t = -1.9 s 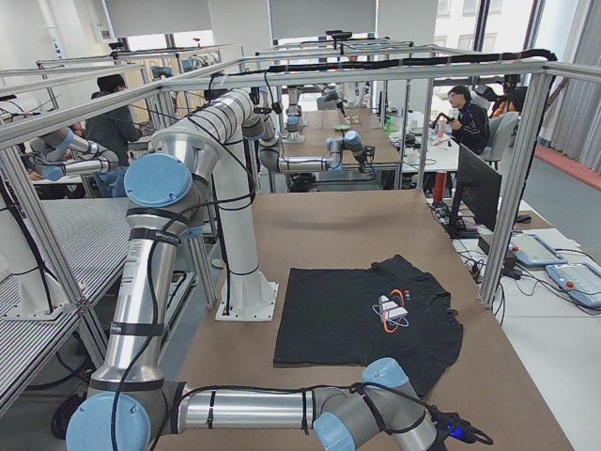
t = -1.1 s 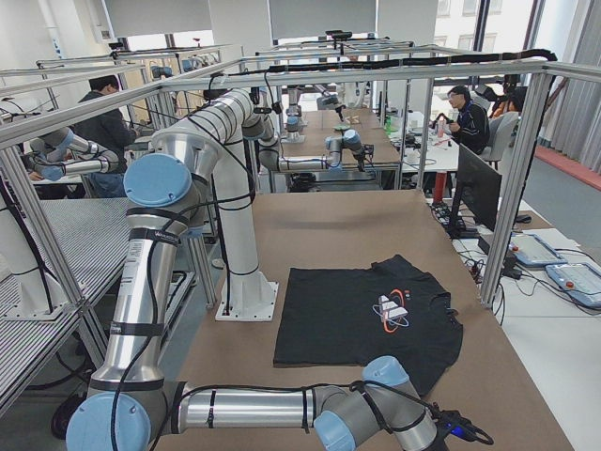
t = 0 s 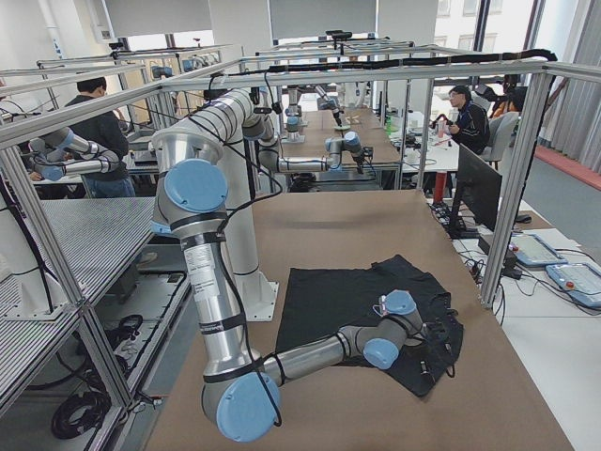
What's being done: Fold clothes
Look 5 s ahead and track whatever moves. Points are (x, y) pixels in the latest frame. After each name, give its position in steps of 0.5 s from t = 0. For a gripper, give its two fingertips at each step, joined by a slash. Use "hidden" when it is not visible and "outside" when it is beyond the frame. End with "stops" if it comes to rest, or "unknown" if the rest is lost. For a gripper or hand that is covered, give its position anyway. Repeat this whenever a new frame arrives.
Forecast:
left gripper: (427, 388)/(435, 382) (426, 396)/(432, 392) (424, 396)/(430, 394) (424, 378)/(428, 377) (422, 360)/(425, 359) (412, 340)/(415, 339) (406, 326)/(409, 325) (408, 328)/(411, 326) (409, 329)/(413, 327) (409, 331)/(414, 328) (406, 333)/(412, 330)
right gripper: (359, 174)/(363, 174) (359, 174)/(363, 174) (359, 175)/(364, 175) (359, 175)/(364, 175) (360, 175)/(364, 175) (360, 175)/(364, 175) (361, 176)/(365, 176) (366, 183)/(370, 182) (370, 189)/(374, 188) (377, 201)/(380, 200) (385, 225)/(389, 224)

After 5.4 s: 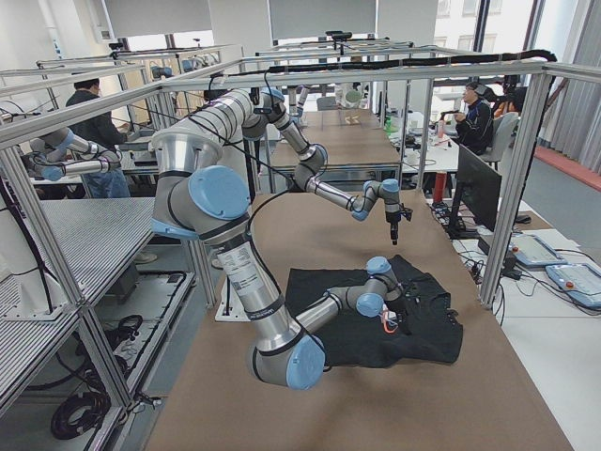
left gripper: (404, 335)/(410, 332) (403, 336)/(409, 333) (402, 337)/(408, 334) (401, 336)/(408, 333) (401, 335)/(408, 332) (401, 337)/(407, 334) (400, 337)/(406, 334) (398, 338)/(405, 335) (368, 340)/(375, 339) (328, 343)/(336, 344) (303, 348)/(312, 349)
right gripper: (393, 245)/(396, 243) (394, 251)/(398, 249) (395, 256)/(399, 254) (395, 255)/(399, 254) (395, 255)/(398, 255) (395, 256)/(398, 256) (397, 265)/(400, 265) (400, 274)/(403, 273) (373, 273)/(377, 271) (338, 268)/(343, 266) (323, 266)/(328, 264)

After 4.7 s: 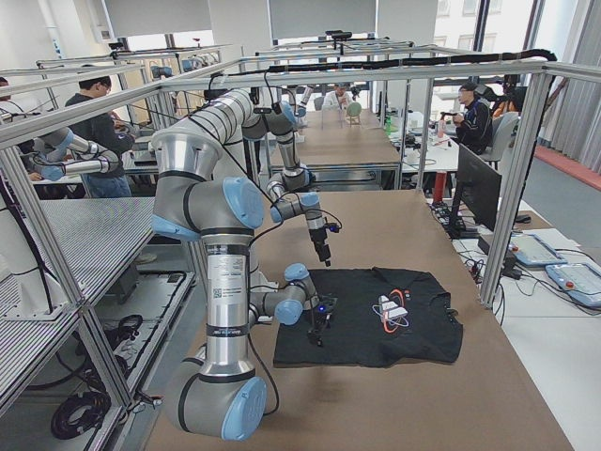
left gripper: (313, 344)/(321, 346) (297, 351)/(306, 351) (282, 358)/(290, 356) (268, 364)/(276, 361) (272, 362)/(275, 361) (272, 359)/(275, 358) (272, 359)/(275, 358) (272, 359)/(275, 358) (272, 358)/(275, 357) (290, 349)/(294, 348) (313, 338)/(316, 337)
right gripper: (325, 266)/(330, 264) (322, 267)/(327, 265) (320, 267)/(324, 265) (317, 268)/(322, 266) (317, 268)/(321, 266) (310, 267)/(315, 265) (296, 269)/(301, 267) (291, 270)/(295, 268) (289, 270)/(292, 269) (302, 264)/(305, 263) (318, 257)/(321, 257)

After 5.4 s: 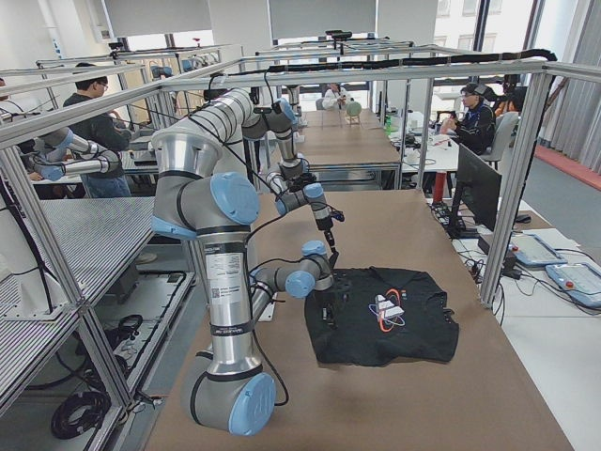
black printed T-shirt: (380, 315) (391, 314) (399, 313) (402, 314) (406, 316) (409, 317) (409, 317) (409, 317) (409, 317) (407, 317) (383, 321)
left gripper: (332, 329)/(335, 328) (368, 329)/(371, 328) (399, 332)/(403, 331) (417, 342)/(421, 341) (427, 355)/(432, 353) (429, 366)/(436, 363) (400, 365)/(407, 362) (371, 364)/(378, 361) (363, 363)/(369, 361) (360, 361)/(364, 360) (334, 348)/(337, 347)
right gripper: (332, 252)/(335, 251) (351, 243)/(354, 242) (371, 239)/(374, 238) (388, 246)/(391, 244) (400, 250)/(404, 247) (410, 253)/(415, 250) (412, 253)/(417, 250) stops

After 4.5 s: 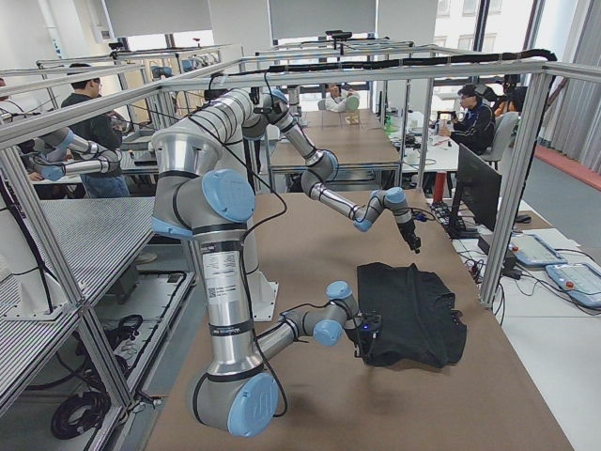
black printed T-shirt: (409, 317) (385, 321) (360, 324) (338, 328) (338, 328) (338, 328) (338, 328) (338, 328) (338, 328) (339, 327) (349, 316)
left gripper: (362, 362)/(366, 361) (336, 349)/(340, 348) (310, 336)/(313, 335) (288, 325)/(291, 323) (297, 320)/(304, 317) (304, 319)/(312, 315) (307, 319)/(314, 315) (310, 319)/(316, 316) stops
right gripper: (415, 254)/(420, 251) (414, 255)/(419, 252) (414, 256)/(418, 253) (410, 257)/(415, 254) (381, 263)/(388, 261) (363, 266)/(369, 264) (359, 269)/(364, 267) (354, 271)/(359, 269) (352, 272)/(357, 270) (353, 271)/(356, 270) (366, 259)/(369, 258)

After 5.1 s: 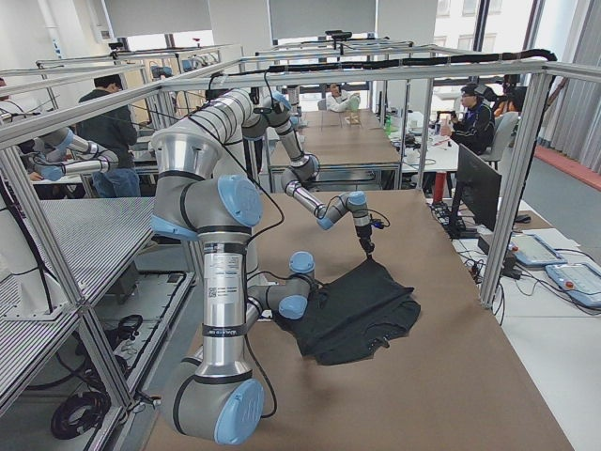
black printed T-shirt: (350, 315) (360, 313) (370, 311) (379, 309) (379, 310) (379, 310) (379, 311) (379, 311) (379, 311) (378, 312) (374, 315)
left gripper: (313, 318)/(316, 316) (312, 318)/(315, 316) (312, 318)/(315, 316) (312, 317)/(315, 315) (316, 314)/(320, 311) (319, 310)/(324, 307) (322, 308)/(328, 304) (322, 309)/(327, 306) (322, 310)/(326, 308) (320, 313)/(324, 311) (315, 320)/(318, 318)
right gripper: (368, 257)/(371, 256) (391, 262)/(393, 261) (413, 266)/(416, 265) (432, 269)/(435, 268) (427, 267)/(431, 266) (421, 266)/(426, 263) stops

